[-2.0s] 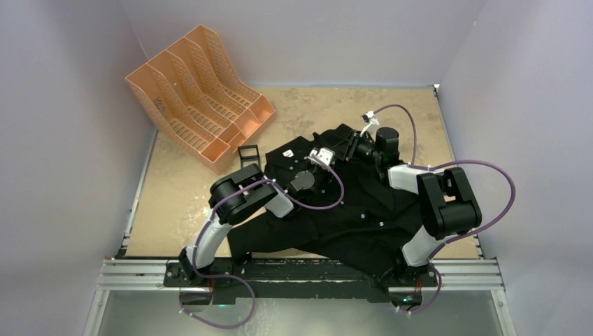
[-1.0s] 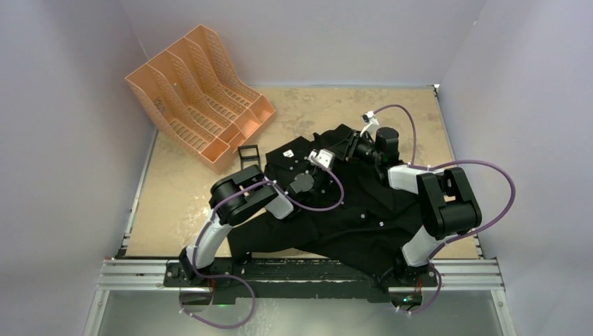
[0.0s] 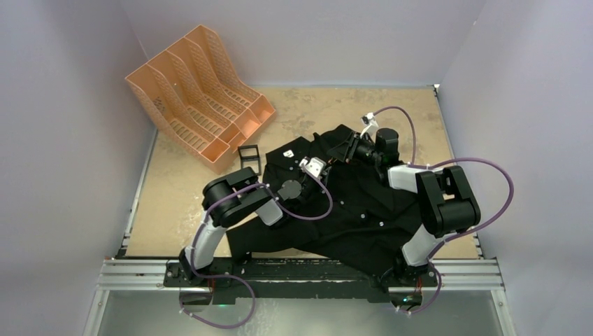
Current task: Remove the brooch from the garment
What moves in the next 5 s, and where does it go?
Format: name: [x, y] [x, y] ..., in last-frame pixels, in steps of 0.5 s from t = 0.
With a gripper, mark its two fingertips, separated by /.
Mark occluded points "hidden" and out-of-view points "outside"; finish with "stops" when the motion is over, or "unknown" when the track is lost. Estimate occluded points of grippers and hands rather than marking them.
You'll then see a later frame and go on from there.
gold brooch: [332, 161] hidden hidden hidden hidden hidden hidden hidden hidden [294, 162] [285, 169]
black button-up shirt: [341, 200] [341, 200] [341, 200] [341, 200] [341, 200] [341, 200] [341, 198] [348, 193] stops
robot's left gripper: [322, 160]/[331, 165] [323, 158]/[330, 164] [327, 158]/[332, 162] [330, 161]/[331, 162] [327, 165]/[328, 165] [328, 163]/[328, 164] [325, 163]/[325, 163] [316, 159]/[316, 160] [309, 156]/[310, 157] [291, 161]/[292, 162] [280, 170]/[281, 170]
robot's right gripper: [329, 151]/[332, 152] [329, 153]/[332, 153] [328, 153]/[332, 154] [328, 153]/[331, 153] [328, 152]/[338, 154] [332, 158]/[341, 162] [337, 156]/[346, 161] [351, 149]/[360, 157] [359, 140]/[370, 146] [331, 172]/[340, 170] [308, 181]/[315, 177]

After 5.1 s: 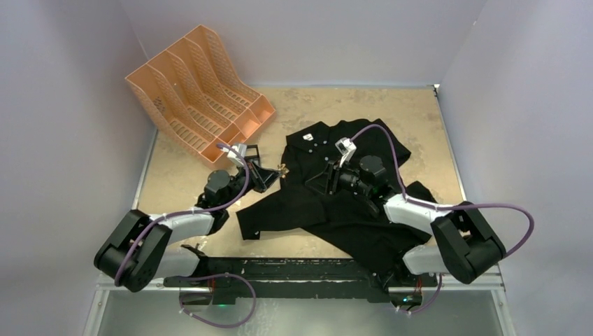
gold brooch: [283, 171] [288, 170] [290, 170] [290, 171] [289, 171] [286, 171] [293, 180] [295, 182] [295, 177] stops
robot's left gripper: [280, 171]/[281, 171] [286, 171]/[287, 171] [287, 170]/[288, 171] [288, 172]/[288, 172] [289, 176]/[289, 176] [289, 177]/[289, 177] [293, 183]/[293, 183] [295, 187]/[295, 187] [295, 181]/[295, 181] stops
robot's right gripper: [306, 182]/[312, 178] [298, 186]/[300, 184] [290, 184]/[292, 181] [288, 183]/[290, 180] [287, 181]/[289, 179] [288, 180]/[292, 177] [293, 162]/[299, 160] [303, 169]/[305, 168] [301, 175]/[302, 175] [303, 174]/[304, 174] [300, 177]/[300, 177]

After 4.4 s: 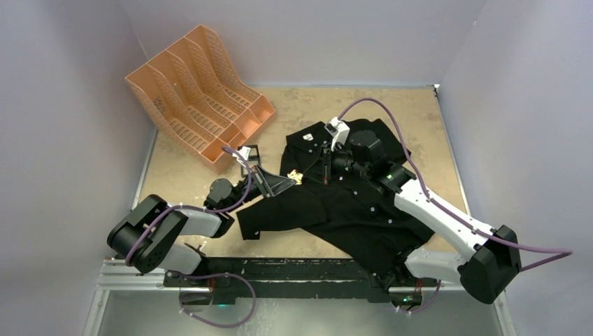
robot's left gripper: [295, 180]/[295, 180] [296, 181]/[296, 181] [297, 181]/[297, 181] [297, 182]/[298, 182] [299, 183]/[299, 184] [298, 184]/[298, 184] [298, 185]/[298, 185] [292, 178]/[292, 178] [289, 175]/[289, 176] [290, 169]/[290, 169] [290, 167]/[291, 168]
robot's right gripper: [304, 173]/[305, 173] [300, 177]/[300, 177] [298, 178]/[298, 178] [298, 178]/[298, 178] [299, 179]/[299, 179] [299, 177]/[299, 177] [301, 174]/[301, 174] [301, 171]/[304, 170] [298, 174]/[310, 172] [297, 166]/[307, 168] [298, 157]/[308, 159]

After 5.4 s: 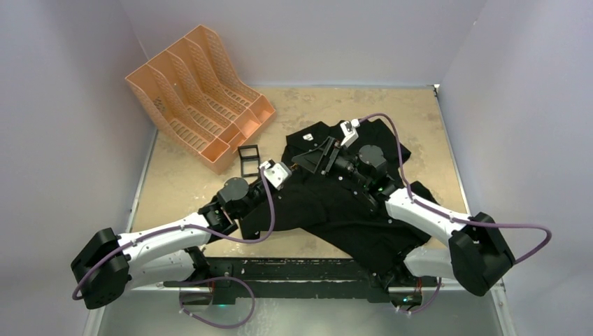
robot's left gripper: [293, 167]/[294, 168] [295, 166]/[296, 167] [295, 165]/[296, 166] [296, 165]/[296, 165] [285, 162]/[302, 176] [284, 164]/[296, 170] [289, 175]/[296, 178] [280, 168]/[286, 169] [289, 162]/[290, 159] [289, 164]/[289, 161] [294, 166]/[295, 163]
robot's right gripper: [294, 158]/[303, 160] [293, 163]/[296, 164] [294, 162]/[296, 163] [294, 161]/[295, 162] [298, 163]/[300, 162] [302, 165]/[302, 162] [302, 170]/[302, 164] [300, 164]/[299, 154] stops

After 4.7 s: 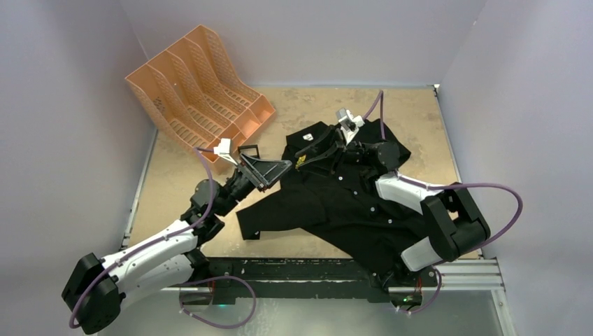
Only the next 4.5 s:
gold brooch: [300, 161] [301, 160] [300, 161] [299, 165] [296, 169] [291, 170] [279, 171] [262, 173] [252, 175] [255, 174]
robot's left gripper: [289, 164]/[290, 161] [297, 164]/[297, 162] [297, 164]/[296, 163] [295, 166]/[294, 165] [292, 169]/[292, 168] [284, 164]/[283, 164] [271, 169]/[271, 169] [254, 171]/[254, 171] [244, 175]/[245, 174] [250, 172]/[250, 171]
robot's right gripper: [298, 165]/[296, 155] [298, 166]/[296, 156] [297, 166]/[294, 157] [297, 170]/[294, 160] [296, 175]/[293, 165] [301, 180]/[295, 168] [310, 166]/[308, 149] [320, 150]/[330, 135] [338, 151]/[361, 137] [350, 148]/[375, 141]

